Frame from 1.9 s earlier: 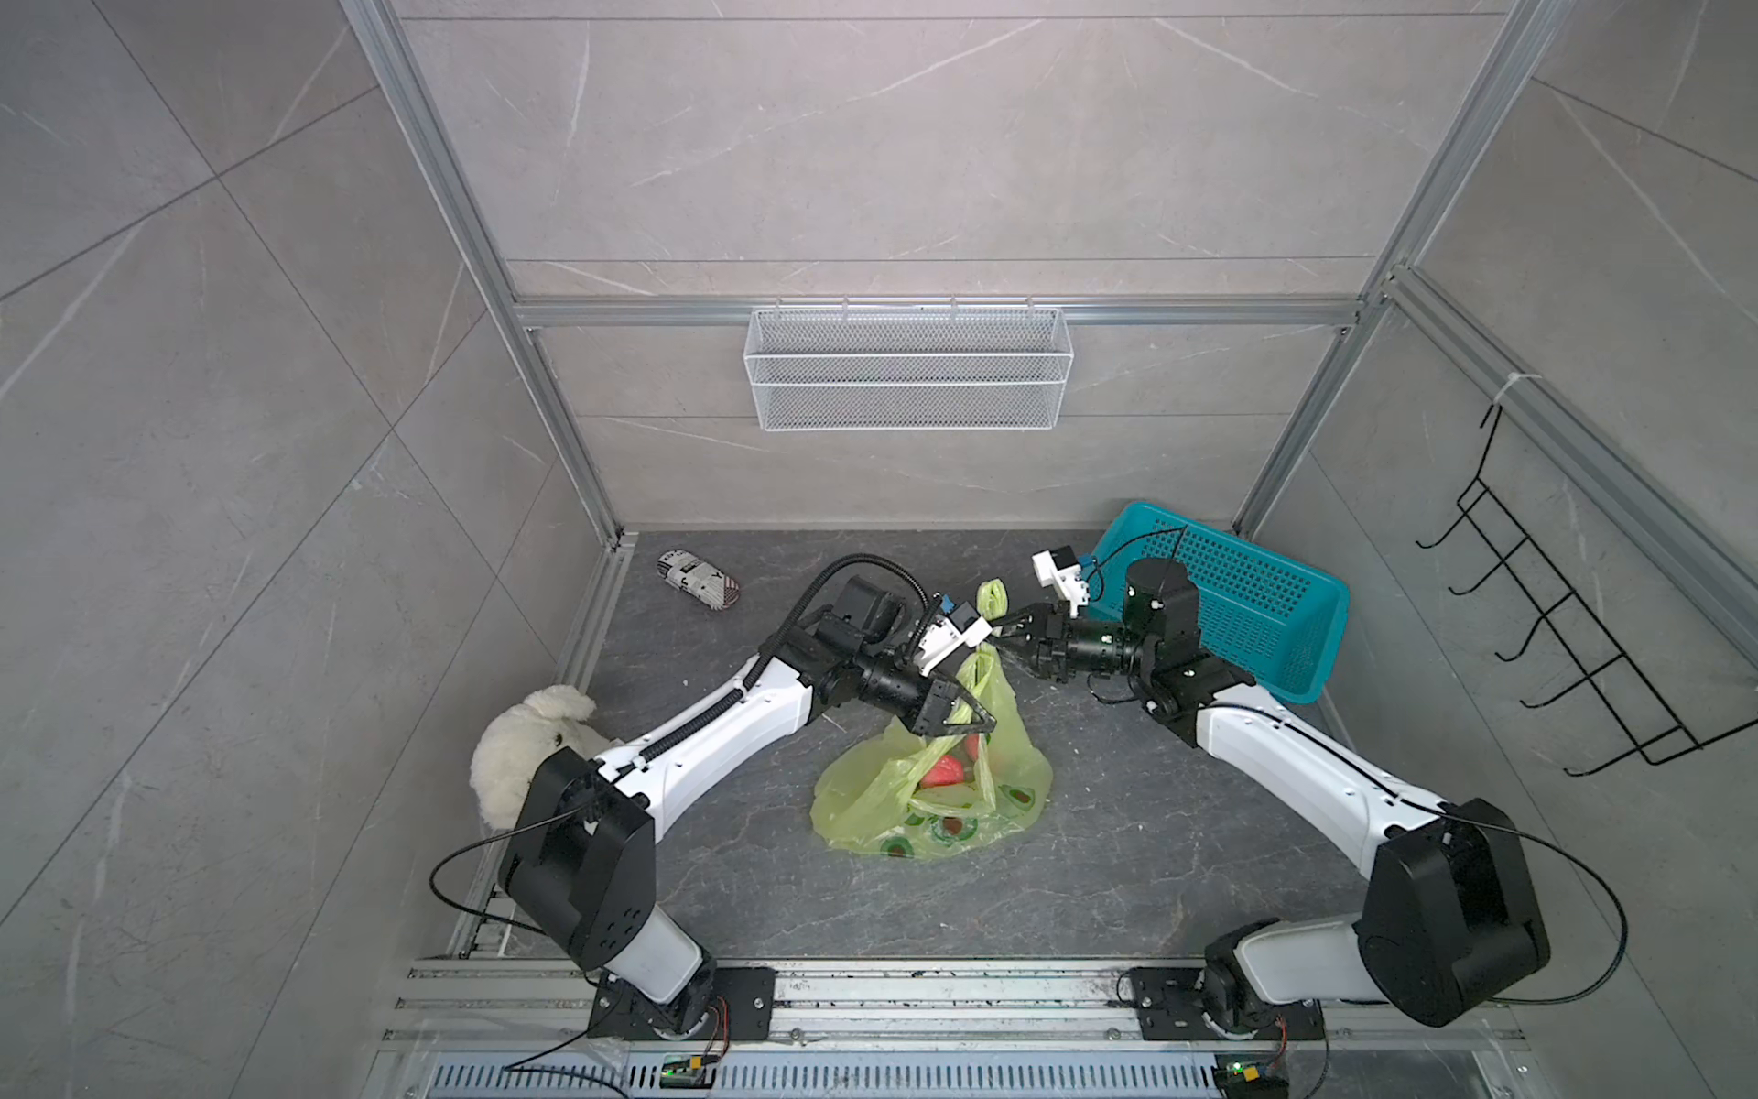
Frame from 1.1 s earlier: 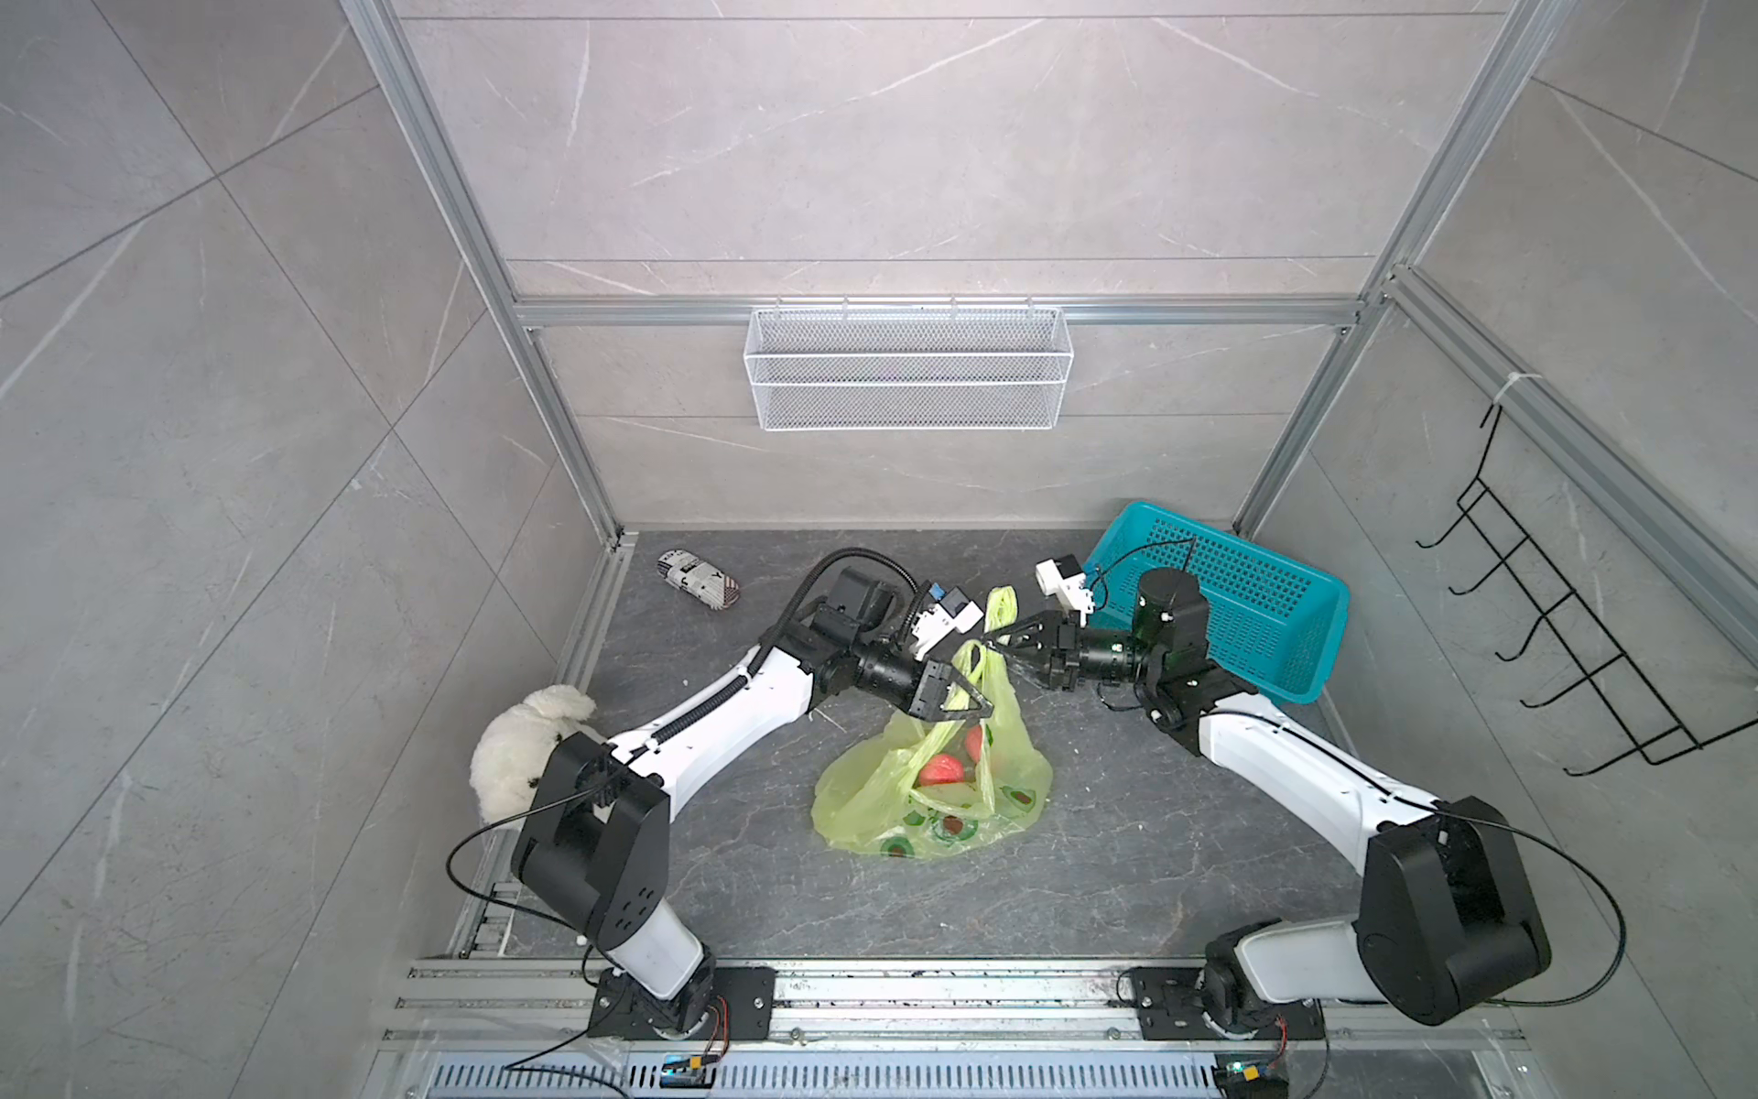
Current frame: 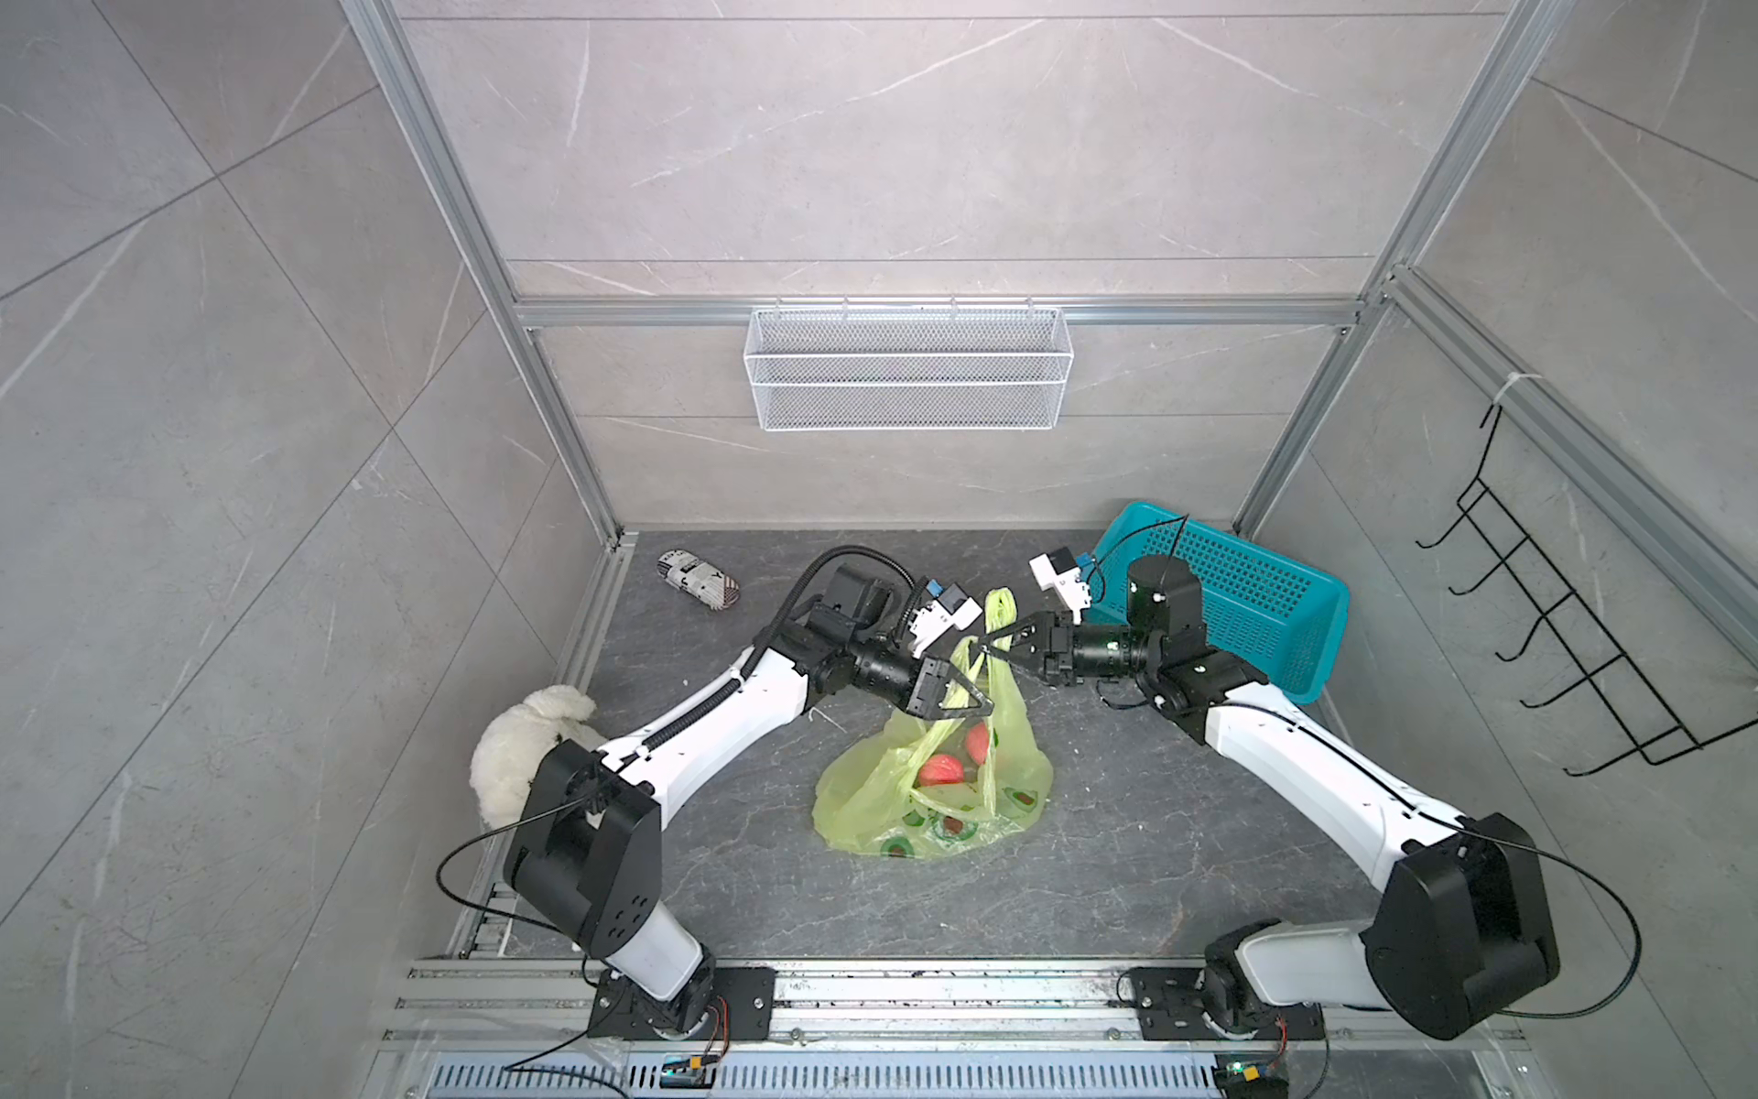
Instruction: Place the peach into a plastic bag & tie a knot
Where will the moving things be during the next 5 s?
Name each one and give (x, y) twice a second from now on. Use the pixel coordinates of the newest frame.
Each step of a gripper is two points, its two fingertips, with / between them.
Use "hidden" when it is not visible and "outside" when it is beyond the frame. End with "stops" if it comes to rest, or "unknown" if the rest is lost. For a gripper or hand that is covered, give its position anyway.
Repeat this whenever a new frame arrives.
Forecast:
robot's left gripper: (991, 711)/(992, 711) (993, 714)/(993, 714) (1012, 729)/(1012, 729) (1006, 709)/(1007, 709) (1011, 714)/(1012, 714) (1010, 718)/(1011, 719) (954, 655)/(982, 660) (996, 641)/(1031, 635) (1002, 636)/(1003, 636) (978, 641)/(979, 641) (970, 643)/(970, 643)
robot's right gripper: (979, 644)/(985, 652) (991, 623)/(995, 637) (983, 632)/(993, 649) (1005, 628)/(1014, 645) (996, 639)/(1002, 651) (988, 647)/(988, 648) (988, 649)/(989, 650) (981, 660)/(981, 660) (988, 674)/(991, 674) (999, 673)/(1010, 675) (1005, 674)/(1005, 675)

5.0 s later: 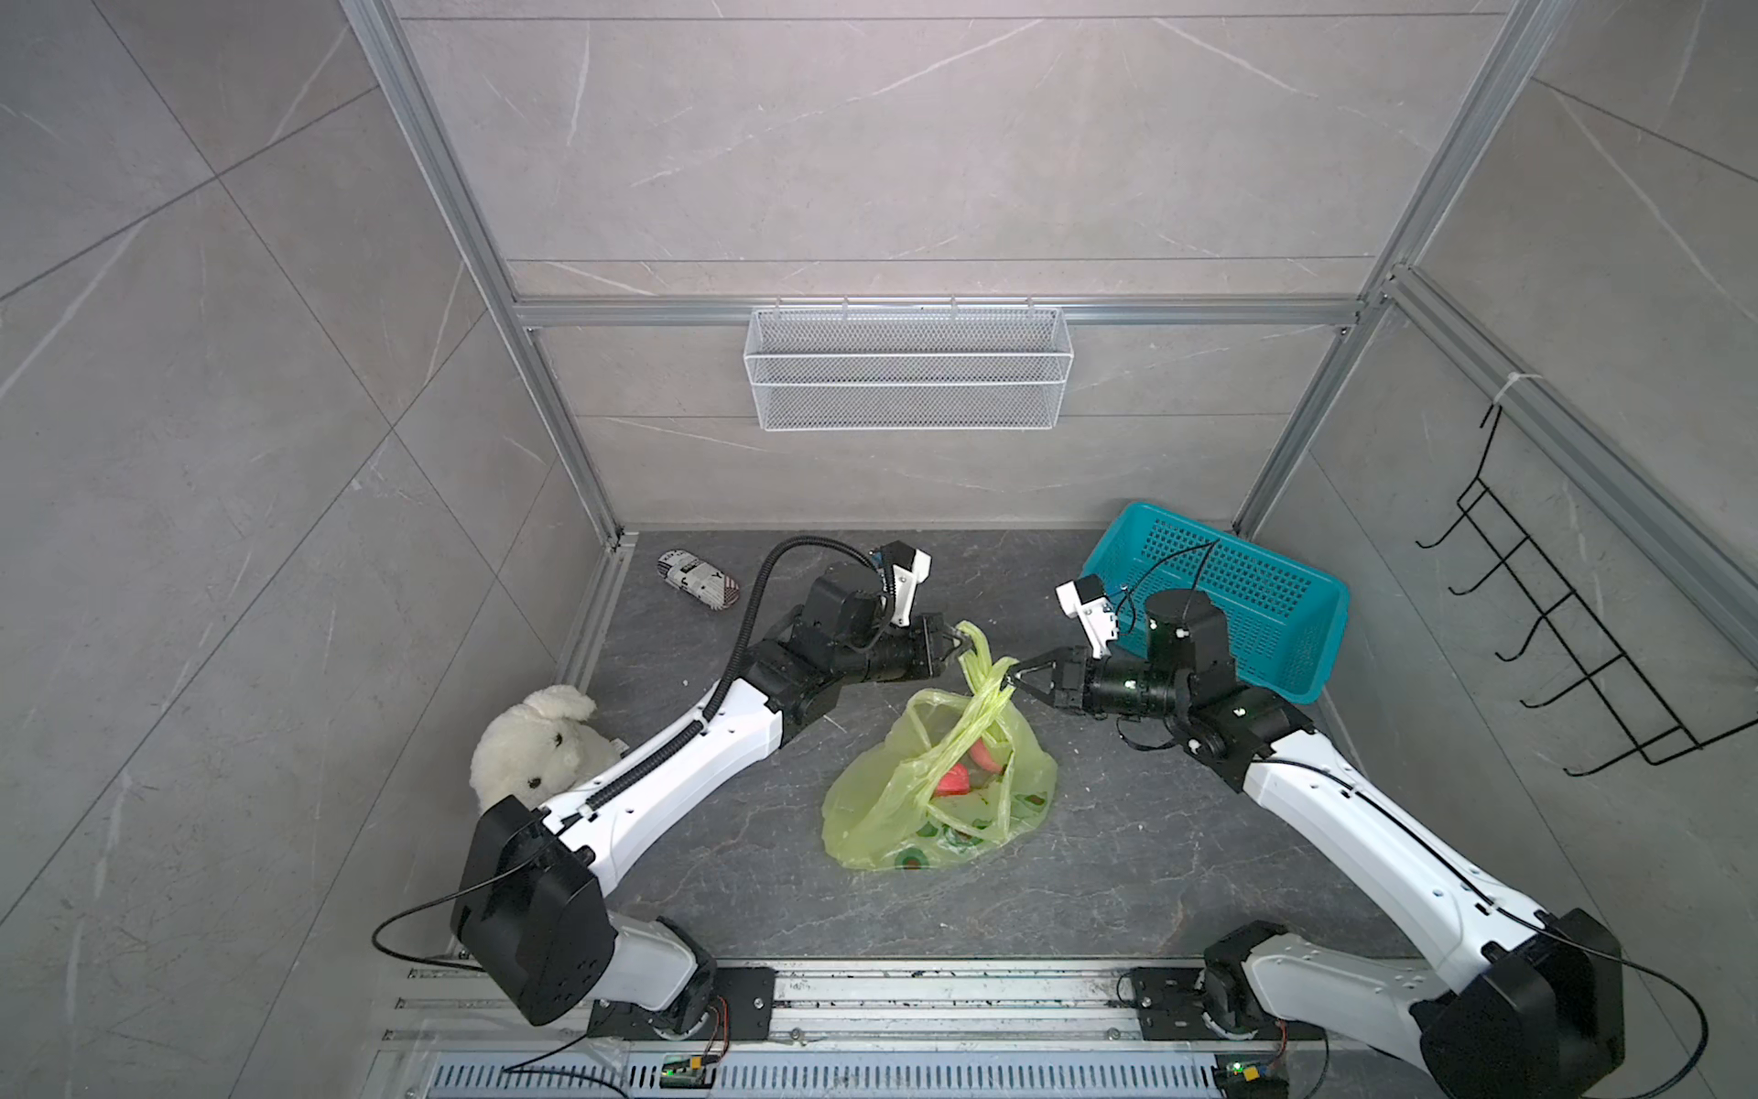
yellow-green plastic bag: (942, 778) (943, 787) (956, 809) (961, 809) (961, 803) (966, 788) stops
robot's left gripper: (970, 643)/(970, 643) (1003, 711)/(1003, 712) (1010, 804)/(1010, 805) (999, 752)/(999, 753) (994, 753)/(998, 756) (1001, 721)/(1005, 723) (1000, 719)/(1004, 721) (1002, 720)/(1006, 722) (1000, 718)/(1009, 722) (987, 705)/(1019, 719) (953, 681)/(988, 689)
robot's right gripper: (1005, 674)/(1005, 675) (988, 660)/(989, 661) (983, 646)/(984, 647) (989, 647)/(990, 648) (1002, 642)/(1010, 650) (1040, 664)/(1059, 674) (1020, 719)/(1029, 724) (1006, 704)/(1011, 709) stops

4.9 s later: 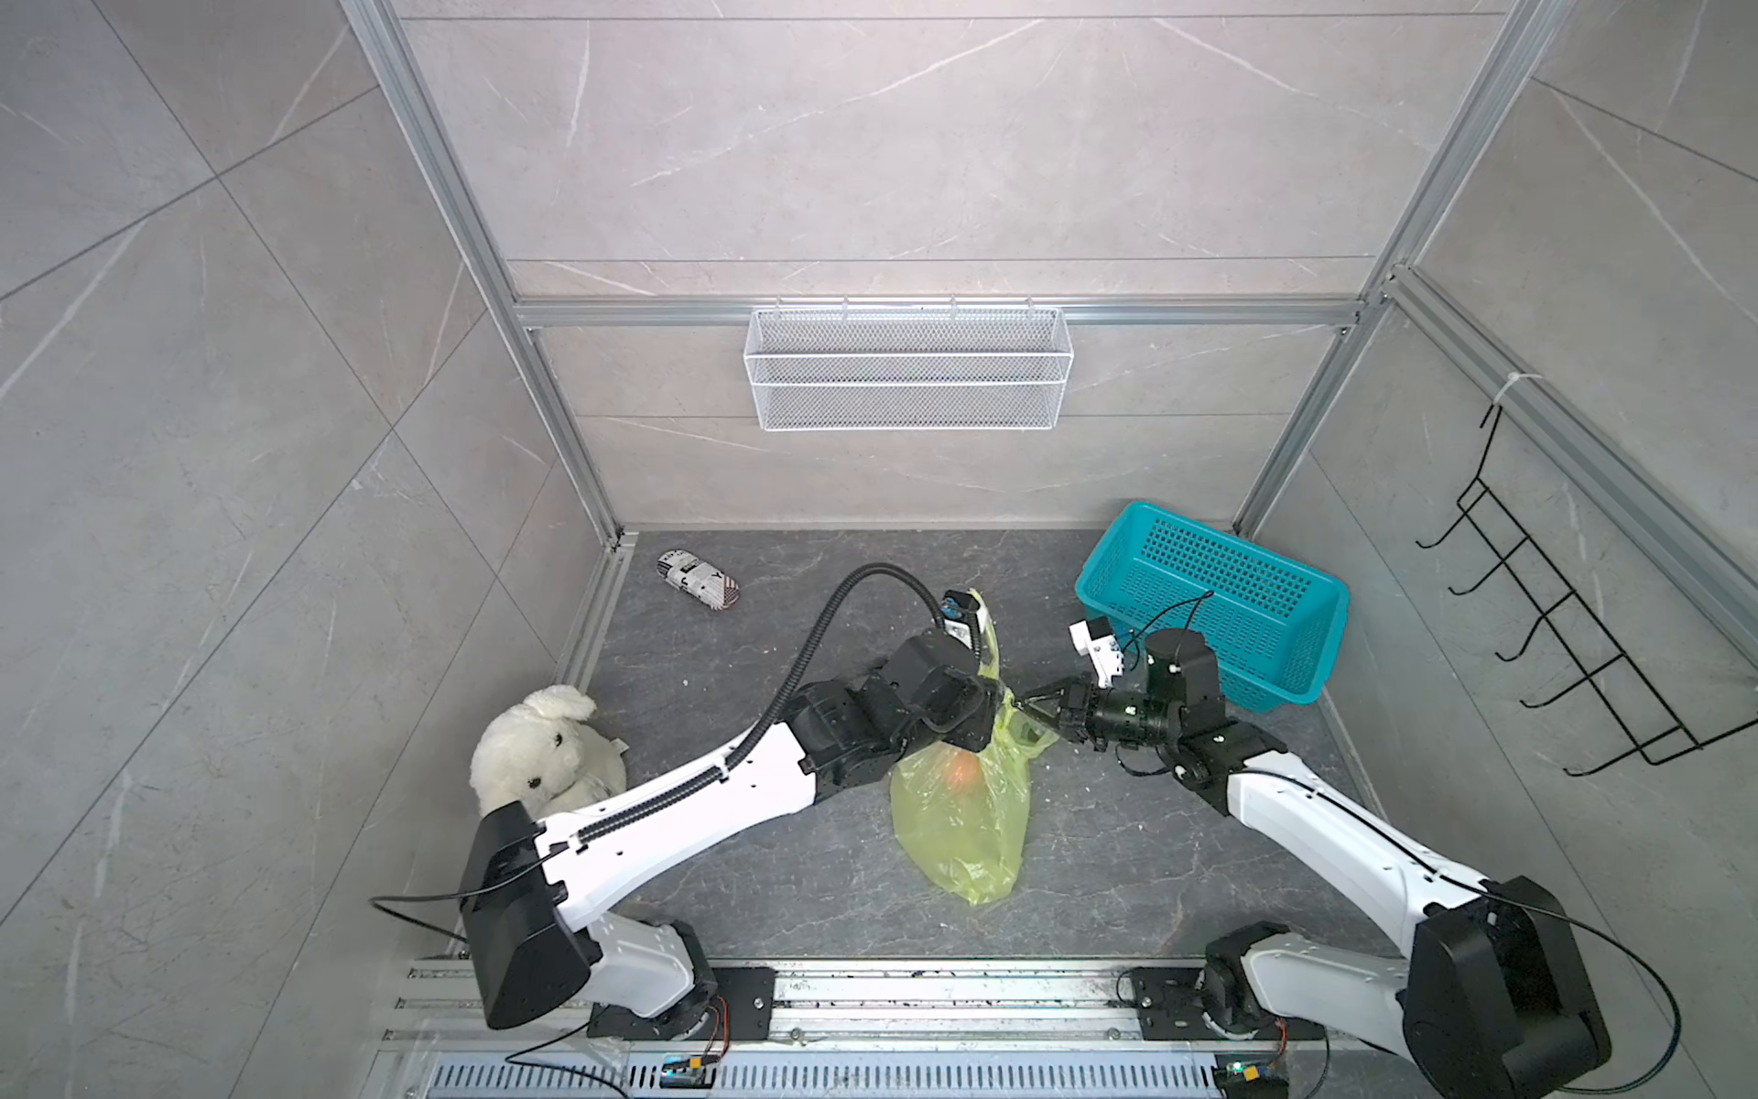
robot's left gripper: (963, 683)/(1001, 694) (941, 721)/(955, 722) (953, 712)/(961, 710) (976, 720)/(990, 716) (979, 717)/(993, 712) (997, 720)/(1004, 717) (1011, 729)/(1017, 726) (988, 725)/(1003, 719) (988, 714)/(999, 709) (991, 710)/(992, 709) (969, 702)/(970, 701)

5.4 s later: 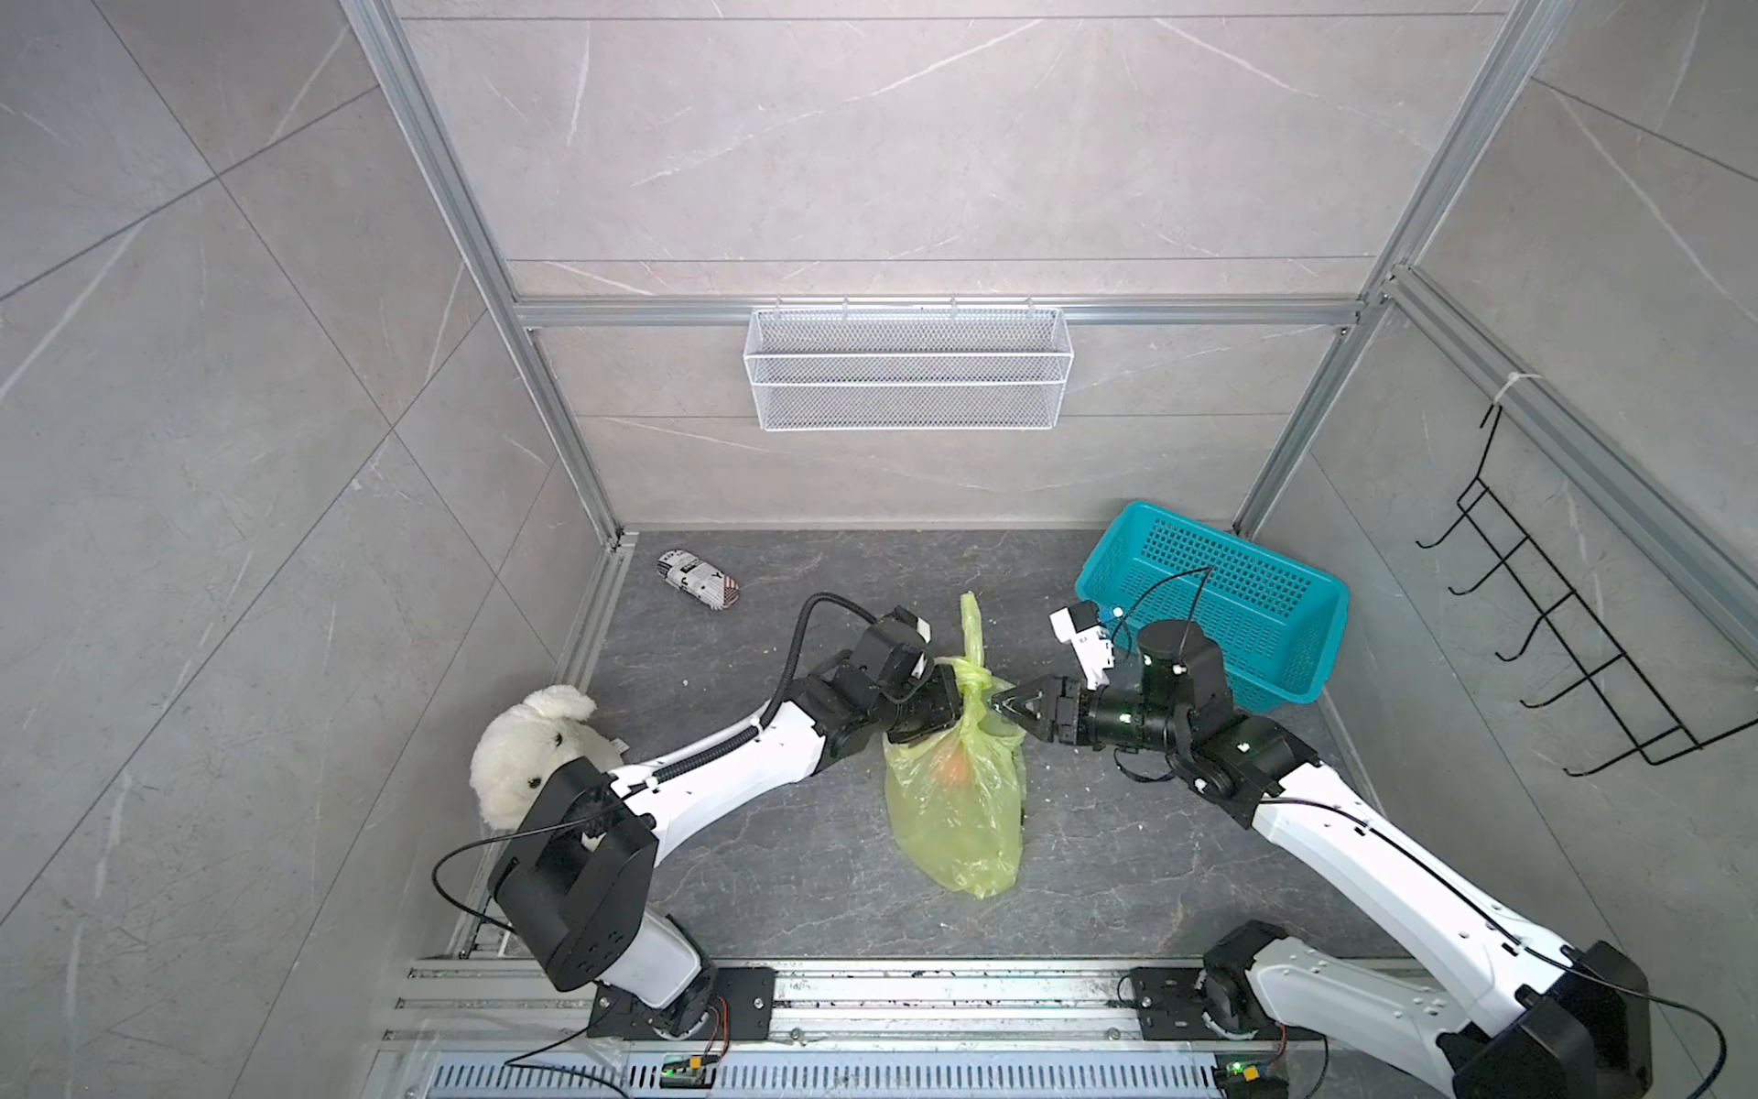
robot's left gripper: (968, 705)/(968, 705) (970, 705)/(970, 705) (963, 706)/(963, 706) (959, 701)/(959, 700) (955, 698)/(956, 698) (955, 708)/(956, 708) (950, 713)/(951, 713) (948, 721)/(949, 721) (946, 722)/(947, 722) (943, 724)/(944, 724) (930, 689)/(931, 689)
robot's right gripper: (993, 702)/(1012, 704) (973, 738)/(987, 738) (1012, 733)/(1013, 733) (1031, 738)/(1033, 737) (1028, 755)/(1029, 754) (1030, 752)/(1031, 751) (1029, 745)/(1036, 744) (1020, 709)/(1043, 712) (966, 633)/(994, 641) (959, 647)/(961, 647) (1008, 640)/(1009, 640)

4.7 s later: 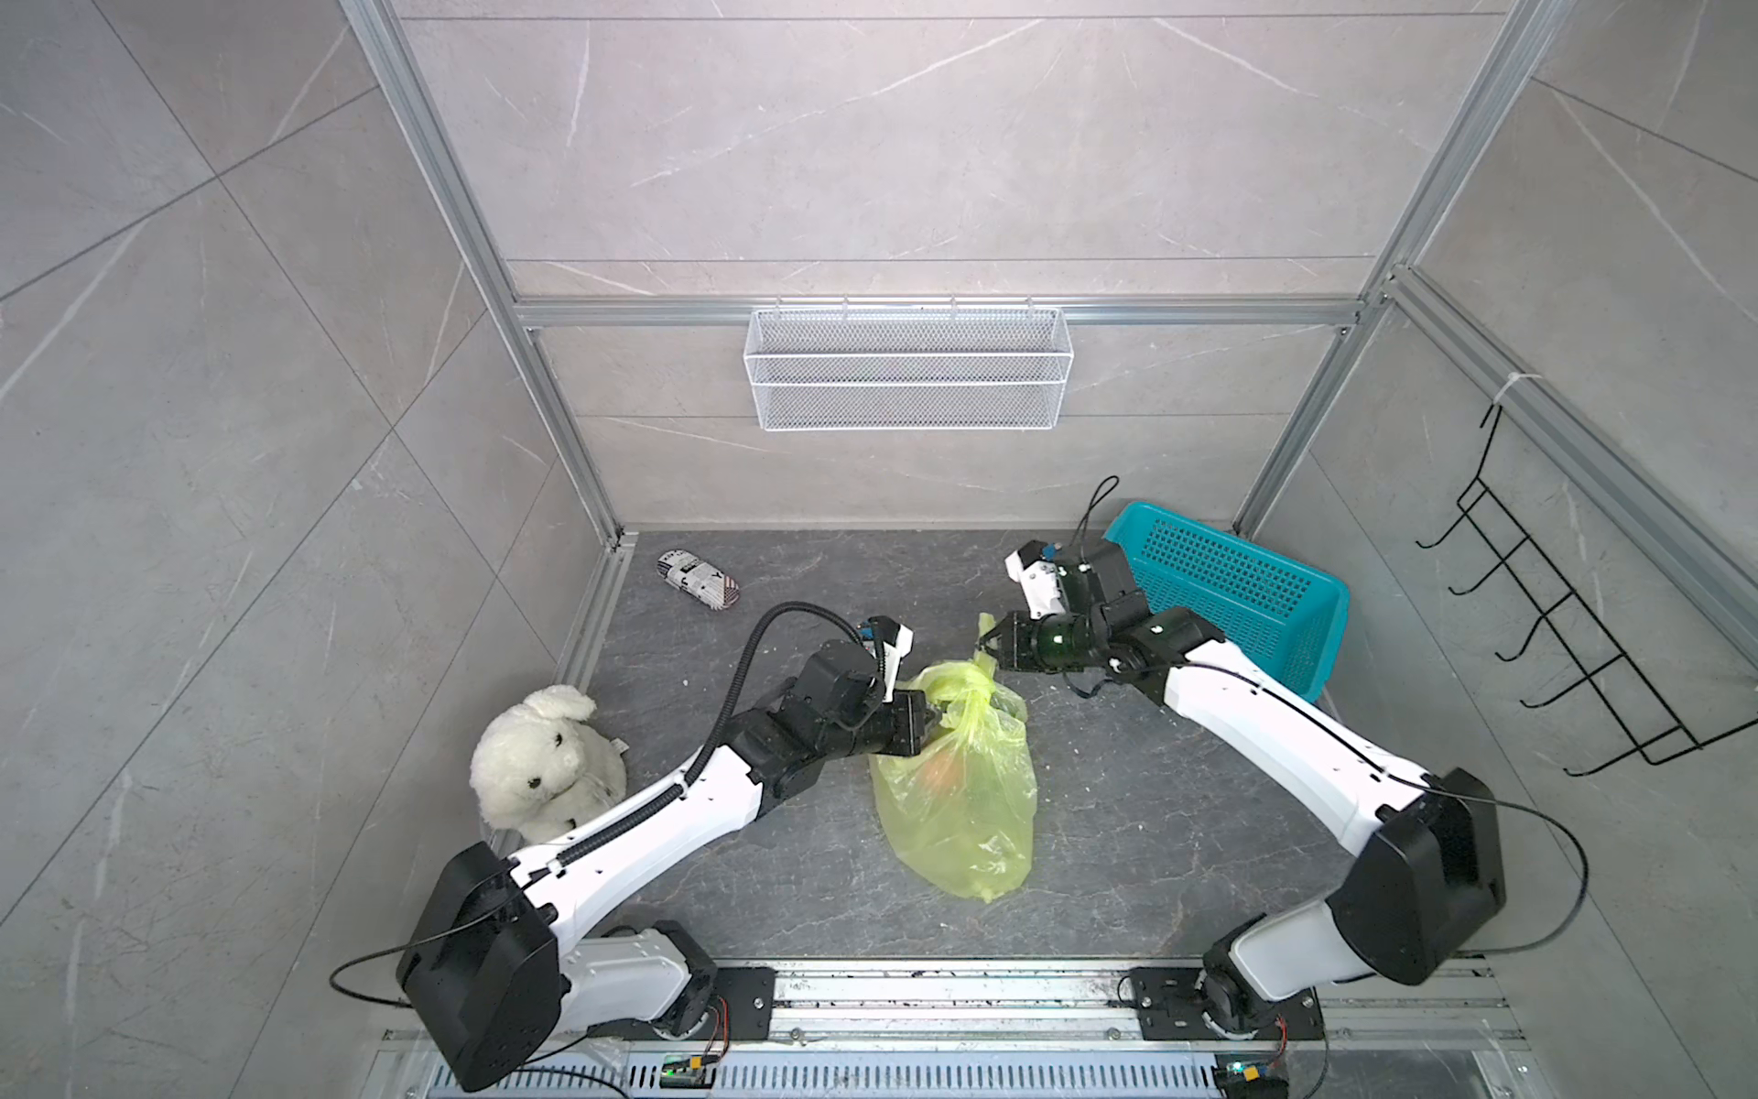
yellow-green plastic bag: (956, 772) (939, 750) (1008, 753) (1032, 753) (1033, 753) (1026, 741) (986, 670) (973, 655) (843, 629) stops
peach: (942, 767) (937, 736) (986, 747) (1018, 747) (1022, 747) (1020, 738) (1007, 696) (958, 716) (843, 665) (846, 647) (846, 643)
robot's left gripper: (938, 714)/(939, 714) (910, 675)/(910, 675) (723, 613)/(724, 612) (877, 642)/(897, 633) (961, 714)/(1001, 707) (967, 672)/(969, 672) (810, 627)/(811, 626) (785, 649)/(786, 648) (725, 616)/(775, 574) (663, 608)/(738, 578) (616, 730)/(678, 690)
robot's right gripper: (982, 643)/(983, 643) (1013, 654)/(1015, 654) (1118, 659)/(1119, 659) (1127, 658)/(1127, 658) (1122, 657)/(1123, 658) (1122, 659)/(1122, 660) (1119, 655)/(1120, 656) (1109, 665)/(1110, 666) (1154, 639)/(1176, 664) (1250, 629)/(1304, 681) (1154, 691)/(1218, 717)

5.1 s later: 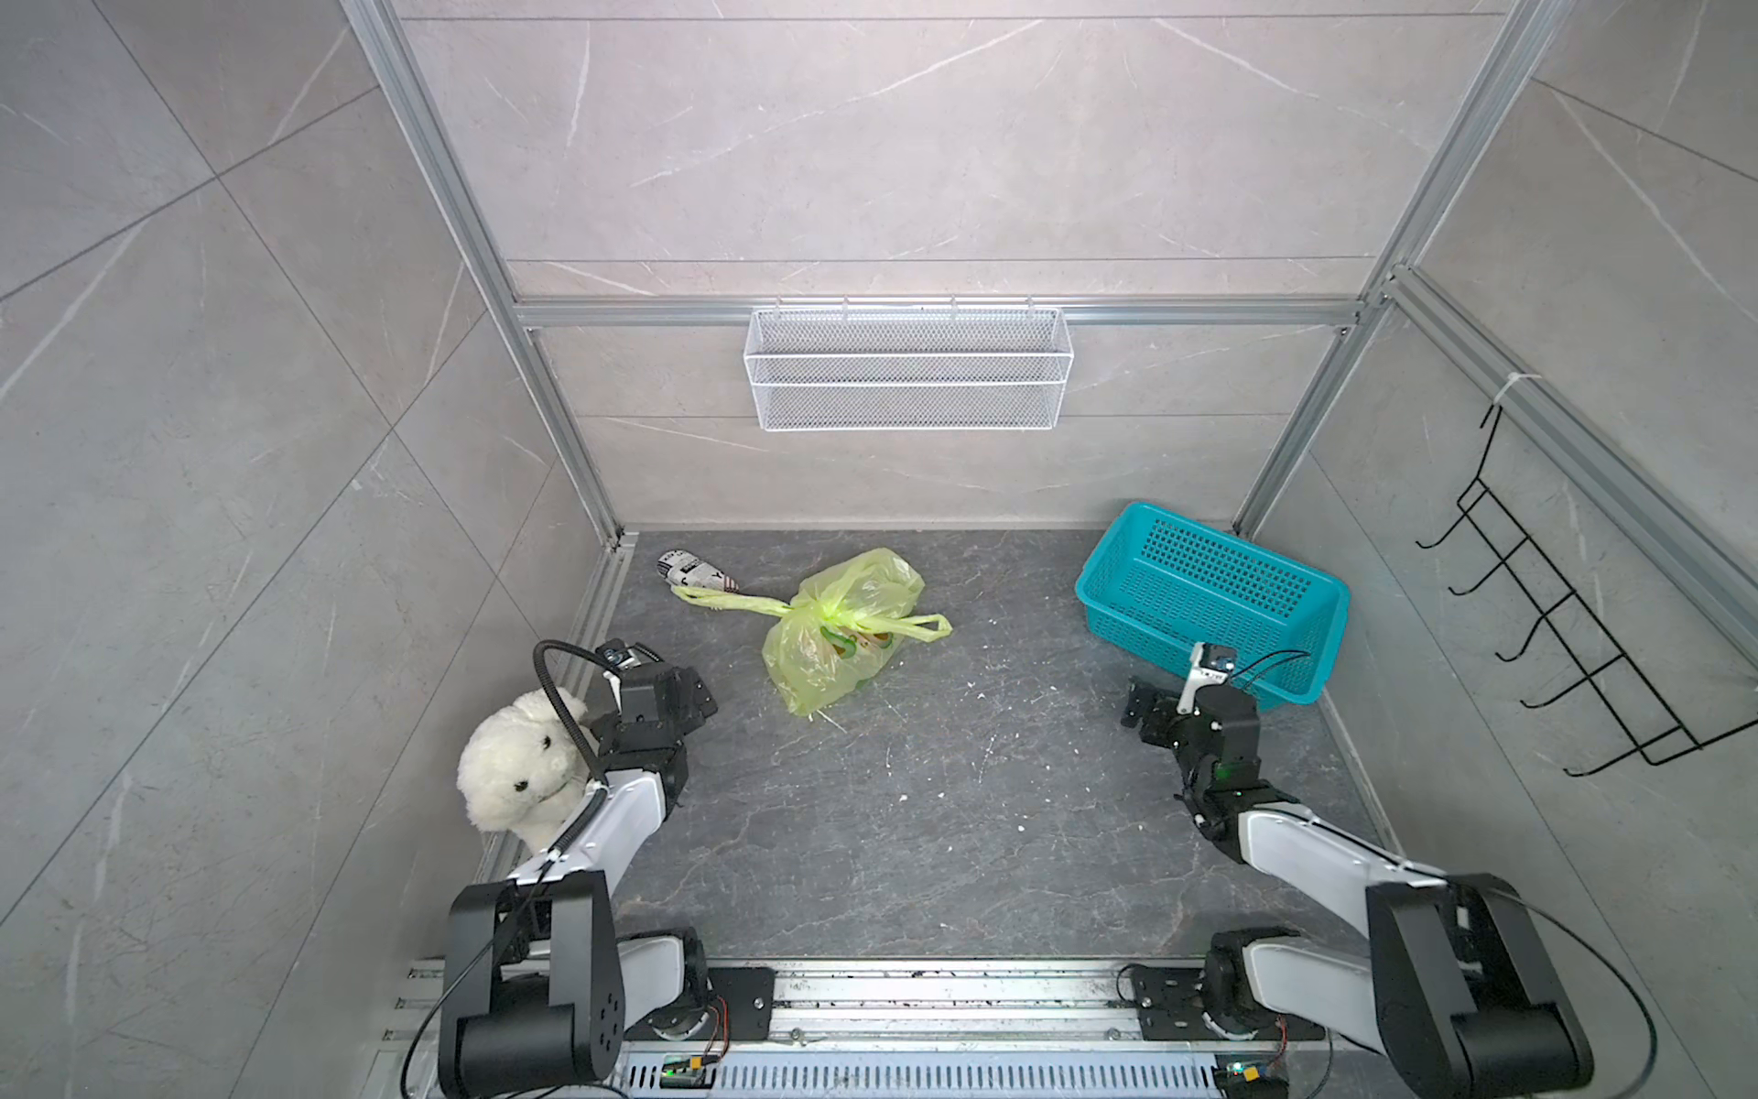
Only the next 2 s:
robot's left gripper: (622, 718)/(684, 682) (659, 728)/(724, 714) (667, 697)/(731, 687) stops

